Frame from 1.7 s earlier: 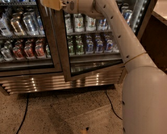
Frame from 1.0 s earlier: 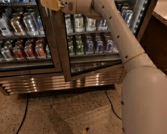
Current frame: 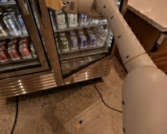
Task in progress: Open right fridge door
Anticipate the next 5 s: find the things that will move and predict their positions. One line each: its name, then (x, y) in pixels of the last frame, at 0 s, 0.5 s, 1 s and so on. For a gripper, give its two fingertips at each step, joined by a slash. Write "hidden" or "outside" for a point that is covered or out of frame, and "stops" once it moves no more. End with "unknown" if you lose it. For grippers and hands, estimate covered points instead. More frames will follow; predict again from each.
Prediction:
steel-framed glass fridge door: (80, 34) (80, 33) (80, 32) (80, 32) (80, 32) (80, 33) (79, 33) (79, 33) (67, 34) (56, 35) (60, 33)
robot gripper with yellow fingers: (43, 5)/(42, 2) (45, 4)/(44, 2) (46, 4)/(45, 1) (46, 4)/(45, 2) (46, 4)/(45, 1) (45, 4)/(44, 1) (44, 4)/(43, 1) (43, 4)/(42, 1) (41, 6)/(41, 3) (40, 8)/(40, 5) (40, 8)/(40, 5)

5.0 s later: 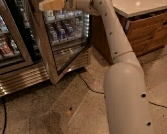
steel-framed glass fridge door: (60, 33) (62, 32) (63, 32) (69, 34) (74, 35) (80, 37) (89, 37) (97, 37) (101, 37) (107, 36) (122, 32)
robot gripper with yellow fingers: (40, 8)/(40, 5) (41, 9)/(41, 5) (43, 9)/(43, 6) (57, 8)/(57, 5) (71, 7)/(71, 4) (81, 7)/(81, 4) (84, 8)/(83, 5) (86, 9)/(86, 6) (93, 18)/(92, 15) (100, 28)/(99, 25) (103, 30)/(102, 27)

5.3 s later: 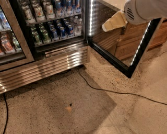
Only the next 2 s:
steel-framed glass fridge door: (125, 31) (128, 29) (129, 26) (129, 24) (129, 23)
robot gripper with yellow fingers: (104, 30)/(103, 26) (120, 21)/(119, 18) (122, 20)/(122, 17) (120, 21)/(119, 18) (115, 23)/(114, 20)

